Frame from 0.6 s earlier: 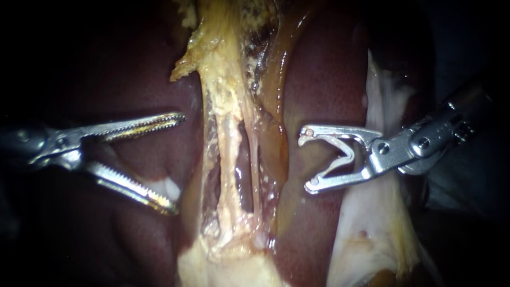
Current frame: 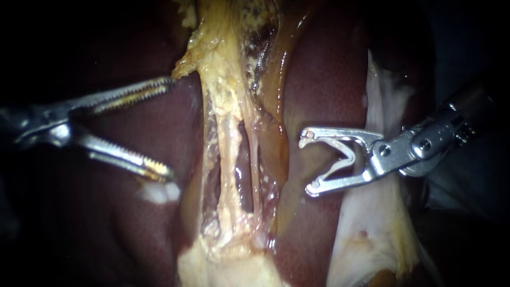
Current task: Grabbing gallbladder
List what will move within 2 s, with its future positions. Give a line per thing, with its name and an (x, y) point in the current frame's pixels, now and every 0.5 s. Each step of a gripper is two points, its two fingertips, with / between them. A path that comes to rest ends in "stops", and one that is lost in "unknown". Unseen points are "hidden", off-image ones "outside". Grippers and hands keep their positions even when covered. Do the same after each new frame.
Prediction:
left gripper: (174, 81)/(172, 177) (162, 27)/(182, 107) (182, 38)/(196, 89) (203, 48)/(209, 72) (215, 54)/(217, 61)

